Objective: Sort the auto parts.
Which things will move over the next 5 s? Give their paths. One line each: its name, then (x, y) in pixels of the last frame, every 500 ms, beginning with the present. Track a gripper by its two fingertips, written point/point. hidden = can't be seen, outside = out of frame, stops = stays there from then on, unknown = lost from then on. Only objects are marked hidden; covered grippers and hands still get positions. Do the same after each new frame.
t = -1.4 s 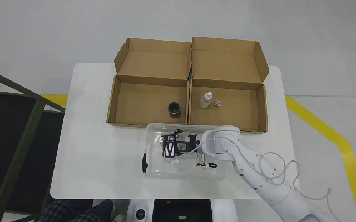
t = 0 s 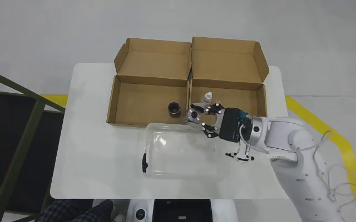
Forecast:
robot's right gripper: (186, 121)/(190, 109) (193, 119)/(197, 106) (186, 121)/(189, 109) (178, 115)/(181, 105) (172, 101)/(176, 92) (173, 94)/(176, 85) (172, 96)/(176, 87) (174, 98)/(179, 85) (171, 95)/(177, 81) (171, 95)/(178, 78) (187, 117)/(203, 84)

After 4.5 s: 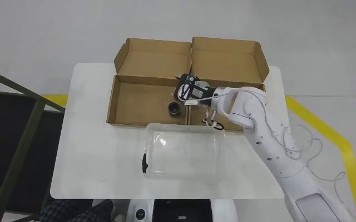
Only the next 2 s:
robot's right gripper: (171, 95)/(178, 78) (187, 117)/(203, 84) (218, 126)/(244, 94) (241, 134)/(271, 108) (254, 142)/(286, 118)

